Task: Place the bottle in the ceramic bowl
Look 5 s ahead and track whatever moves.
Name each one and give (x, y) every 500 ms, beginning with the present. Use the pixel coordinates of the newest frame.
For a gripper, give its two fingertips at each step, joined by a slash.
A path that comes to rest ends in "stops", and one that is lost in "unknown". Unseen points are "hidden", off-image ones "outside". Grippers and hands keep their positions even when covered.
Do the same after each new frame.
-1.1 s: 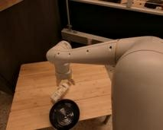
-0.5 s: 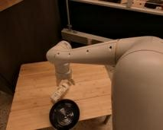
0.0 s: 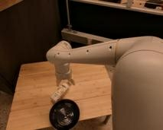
robot's right gripper: (58, 84)/(73, 83) (58, 84)/(73, 83) (58, 84)/(73, 83) (58, 84)/(73, 83) (58, 87)/(73, 87) (57, 89)/(71, 89) (56, 89)/(70, 91) (54, 90)/(67, 92) (53, 91)/(66, 93) (55, 94)/(65, 96) (58, 93)/(60, 94)

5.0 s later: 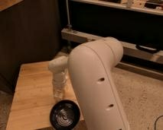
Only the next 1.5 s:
white plastic bottle: (61, 91) (63, 87) (62, 96) (60, 105)
robot's right gripper: (58, 93)/(60, 94) (61, 91)/(64, 91) (62, 101)/(65, 101) (58, 111)/(65, 109)

